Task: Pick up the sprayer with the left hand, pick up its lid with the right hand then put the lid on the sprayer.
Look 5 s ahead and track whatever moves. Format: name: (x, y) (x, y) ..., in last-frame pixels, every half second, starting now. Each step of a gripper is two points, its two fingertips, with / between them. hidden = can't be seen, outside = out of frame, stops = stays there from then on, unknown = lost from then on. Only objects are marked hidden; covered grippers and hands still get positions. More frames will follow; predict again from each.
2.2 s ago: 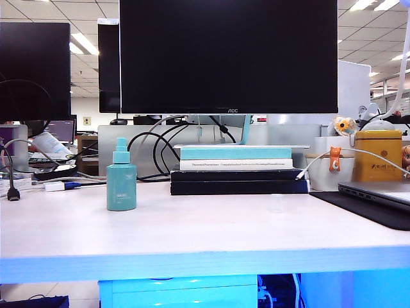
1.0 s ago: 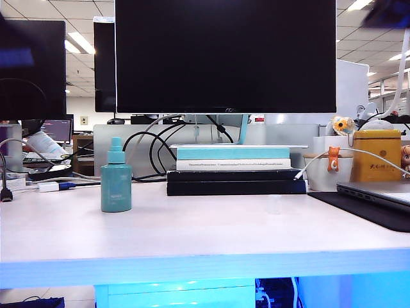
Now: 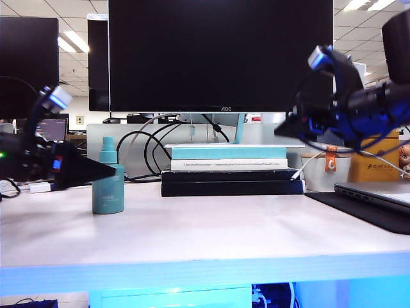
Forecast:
teal spray bottle: (108, 178) (107, 179) (107, 179) (108, 179) (113, 181) (127, 184) (133, 184) (129, 185) (129, 184) (130, 184) (133, 184)
clear plastic lid: (270, 206) (270, 206) hidden hidden (258, 174) (205, 124) (172, 123) (168, 118) (142, 113) (143, 120) (138, 123)
robot's left gripper: (103, 167)/(118, 171) (111, 175)/(125, 178) (113, 181)/(126, 184) (117, 184)/(127, 186) (119, 186)/(127, 188) (158, 197)/(162, 198) (171, 186)/(174, 185) (157, 189)/(153, 184) (157, 188)/(153, 183) (158, 188)/(153, 183) (161, 188)/(157, 184)
robot's right gripper: (277, 135)/(303, 140) (267, 161)/(292, 166) (258, 202)/(282, 204) (260, 212)/(271, 212) (256, 186)/(265, 188) (193, 107)/(198, 115) (161, 116)/(166, 124) (160, 112)/(166, 120) (134, 104)/(140, 112) (131, 111)/(137, 119) (127, 121)/(134, 128)

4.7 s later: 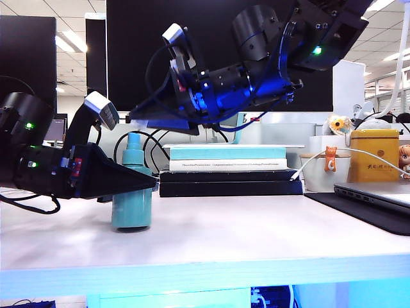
clear plastic lid: (139, 120) (138, 126) (138, 127) (132, 128) (139, 130) (142, 130) (140, 131) (139, 131) (141, 133) (134, 133) (135, 133)
robot's right gripper: (127, 111)/(134, 118) (125, 122)/(132, 128) (127, 123)/(134, 129) (116, 128)/(124, 134) (131, 129)/(138, 135) (130, 129)/(137, 135) (129, 129)/(136, 135) (130, 131)/(138, 137) (130, 132)/(140, 139) (119, 131)/(128, 136) (120, 131)/(129, 137)

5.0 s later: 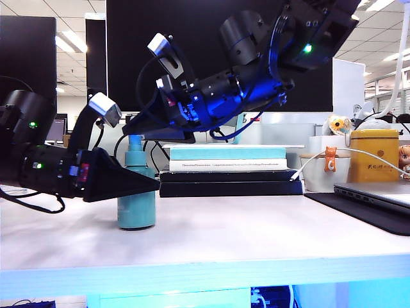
clear plastic lid: (135, 133) (136, 141) (135, 141) (134, 141) stops
robot's left gripper: (162, 189)/(160, 189) (160, 189)/(161, 189) (158, 193)/(161, 189) (137, 169)/(139, 167) (69, 107)/(85, 119) outside outside outside outside outside outside
robot's right gripper: (120, 131)/(129, 137) (130, 136)/(146, 145) (157, 105)/(182, 122) (201, 76)/(224, 95) (227, 12)/(255, 33) outside outside/(400, 4) outside outside outside outside

